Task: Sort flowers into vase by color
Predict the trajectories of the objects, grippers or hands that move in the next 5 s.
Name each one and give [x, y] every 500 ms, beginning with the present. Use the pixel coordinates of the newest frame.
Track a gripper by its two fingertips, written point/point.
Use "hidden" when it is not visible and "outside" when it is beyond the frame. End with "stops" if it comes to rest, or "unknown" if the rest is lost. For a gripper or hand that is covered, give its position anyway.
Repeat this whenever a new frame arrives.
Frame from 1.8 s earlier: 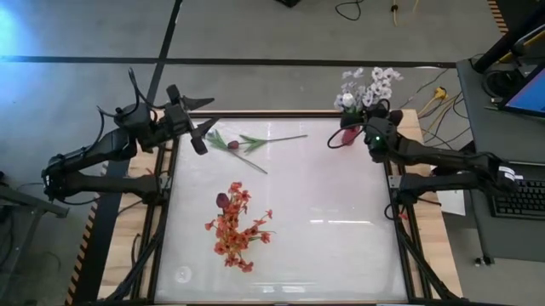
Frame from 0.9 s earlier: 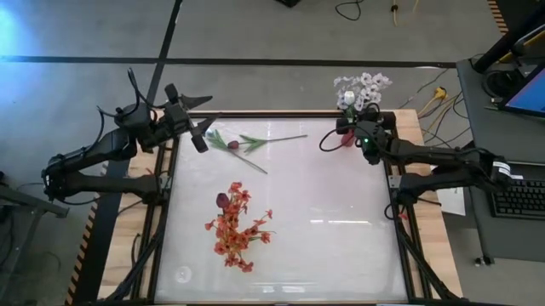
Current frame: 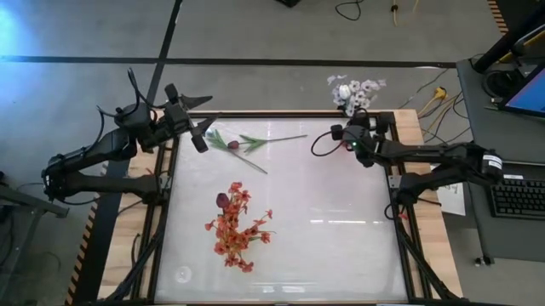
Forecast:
robot's left gripper: [214, 98]/[221, 112] [214, 98]/[221, 112] [221, 100]/[229, 113] [228, 105]/[235, 117] [229, 109]/[236, 121] [230, 116]/[235, 127] [231, 138]/[232, 149] [224, 142]/[224, 152] [220, 141]/[220, 150] [220, 144]/[219, 149] [216, 146]/[216, 146]
robot's right gripper: [354, 111]/[354, 111] [352, 112]/[356, 111] [354, 111]/[364, 109] [354, 115]/[367, 113] [351, 118]/[366, 115] [351, 126]/[365, 122] [346, 136]/[358, 132] [344, 141]/[355, 137] [343, 141]/[354, 136] [343, 141]/[354, 136] [352, 153]/[363, 148]

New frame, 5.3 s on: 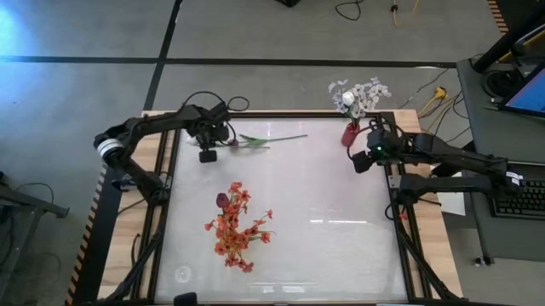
white tulip with green stem: [225, 144] [231, 143] [233, 156] [233, 156] [233, 156] [233, 156] [233, 156] [233, 156] [233, 159] [233, 162] [242, 167]
robot's left gripper: [210, 145]/[210, 145] [218, 137]/[218, 137] [220, 136]/[220, 136] [226, 115]/[226, 115] [226, 102]/[226, 102] [226, 100]/[226, 100] [222, 94]/[222, 94] [222, 91]/[222, 91] stops
robot's right gripper: [357, 157]/[367, 153] [354, 158]/[364, 152] [340, 163]/[346, 155] [305, 169]/[308, 156] [268, 161]/[268, 148] [251, 160]/[252, 148] [246, 162]/[247, 152] [244, 156]/[245, 145] [243, 161]/[245, 151] [249, 166]/[249, 163] [263, 169]/[263, 168]

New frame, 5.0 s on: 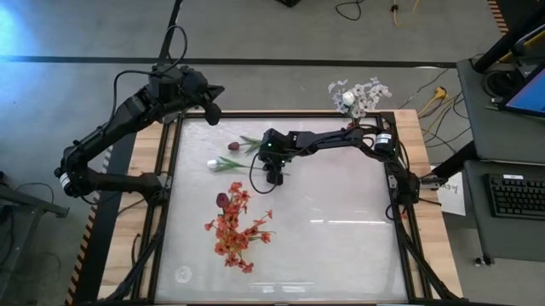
white tulip with green stem: [242, 167] [242, 167] [242, 167] [245, 156] [263, 138] [276, 126] [279, 118] [267, 118] [260, 120] [261, 121] [264, 124]
robot's left gripper: [223, 89]/[223, 89] [223, 89]/[223, 89] [224, 89]/[224, 89] [224, 86]/[224, 86] [230, 84]/[230, 84] [233, 86]/[233, 86] [250, 112]/[250, 116] [269, 117]/[268, 127] [274, 122]/[274, 124] stops
robot's right gripper: [263, 169]/[263, 168] [249, 164]/[249, 157] [246, 168]/[247, 162] [247, 161]/[247, 161] [269, 137]/[269, 137] [299, 127]/[299, 127] [294, 125]/[294, 125] [277, 125]/[277, 125] [270, 126]/[270, 126] [271, 131]/[271, 124] [275, 129]/[278, 115]

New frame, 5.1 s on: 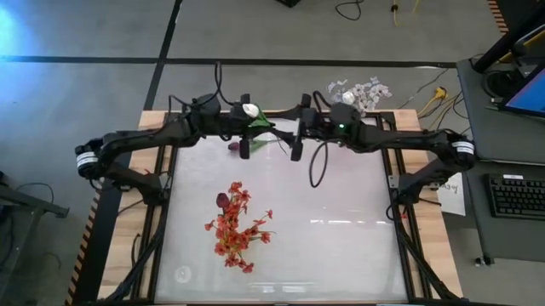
white tulip with green stem: [265, 125] [267, 125] [268, 125] [303, 123] [335, 119] [367, 113] [395, 100] [393, 98] [389, 97] [386, 97] [384, 98]
robot's left gripper: [275, 127]/[275, 127] [278, 128]/[278, 128] [278, 124]/[278, 128] [270, 120]/[270, 132] [254, 114]/[254, 126] [238, 118]/[238, 130] [237, 110]/[238, 122] [236, 109]/[238, 121] [236, 111]/[238, 123] [243, 125]/[245, 135] [246, 143]/[246, 153]
robot's right gripper: [272, 129]/[275, 115] [260, 128]/[263, 114] [263, 121]/[263, 120] [292, 117]/[292, 117] [334, 109]/[334, 108] [364, 106]/[365, 106] [390, 91]/[391, 91] [387, 86]/[387, 86] stops

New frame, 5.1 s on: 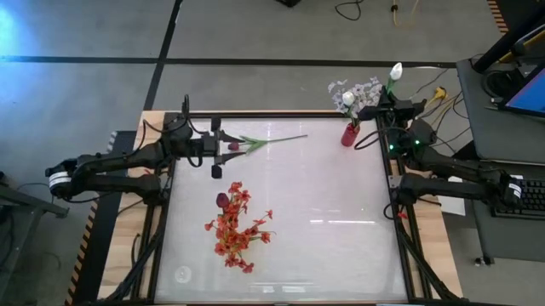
robot's left gripper: [246, 143]/[246, 152] [244, 152]/[243, 159] [223, 106]/[227, 113] [231, 132]/[233, 139] [235, 134]/[237, 140] [231, 121]/[234, 128] [238, 133]/[239, 140] [241, 131]/[242, 137] stops

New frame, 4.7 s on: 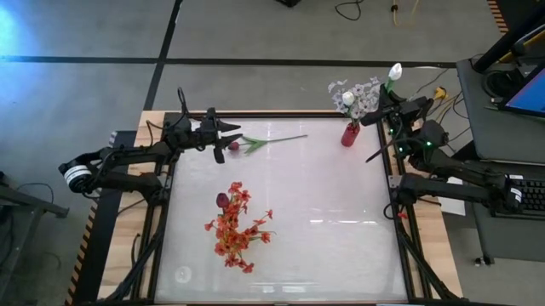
white tulip with green stem: [383, 98] [379, 99] [379, 99] [379, 99] [380, 99] [380, 99] [380, 99] [381, 100] [380, 102] [383, 103] [401, 101]
robot's left gripper: [241, 128]/[243, 134] [241, 128]/[243, 134] [241, 128]/[243, 135] [241, 128]/[242, 134] [242, 123]/[243, 129] [242, 123]/[243, 129] [242, 123]/[243, 129] [241, 111]/[243, 117] [246, 78]/[248, 85] [282, 95]/[285, 103] [297, 111]/[299, 119]
robot's right gripper: [383, 83]/[383, 83] [380, 84]/[380, 84] [379, 85]/[380, 84] [379, 85]/[380, 85] [381, 84]/[382, 84] [381, 85]/[382, 84] [380, 85]/[381, 85] [383, 84]/[384, 84] [381, 89]/[382, 89] [376, 94]/[377, 94] [398, 92]/[399, 92]

